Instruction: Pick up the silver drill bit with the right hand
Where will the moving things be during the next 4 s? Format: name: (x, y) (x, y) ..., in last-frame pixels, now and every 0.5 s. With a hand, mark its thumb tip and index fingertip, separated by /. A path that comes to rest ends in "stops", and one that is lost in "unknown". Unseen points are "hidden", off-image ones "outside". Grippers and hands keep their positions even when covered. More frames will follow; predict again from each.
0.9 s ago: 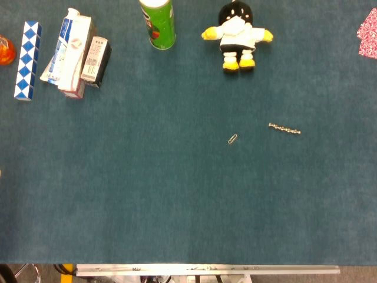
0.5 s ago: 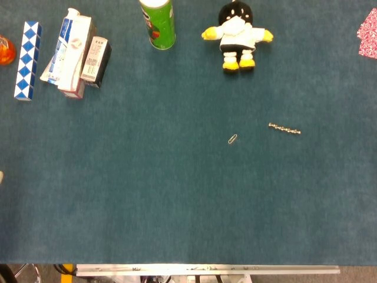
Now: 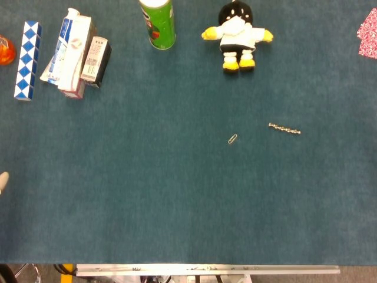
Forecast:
silver drill bit: (285, 129) (285, 129) (285, 129) (285, 129) (284, 127) (284, 126) (286, 128) (282, 127) (263, 131)
right robot hand: outside (348, 142)/(340, 110) (311, 132)/(306, 116) (300, 136)/(297, 124) (294, 132)/(292, 123) (292, 130)/(290, 122) (294, 130)/(293, 124) (290, 129)/(291, 124) (272, 133)/(272, 128)

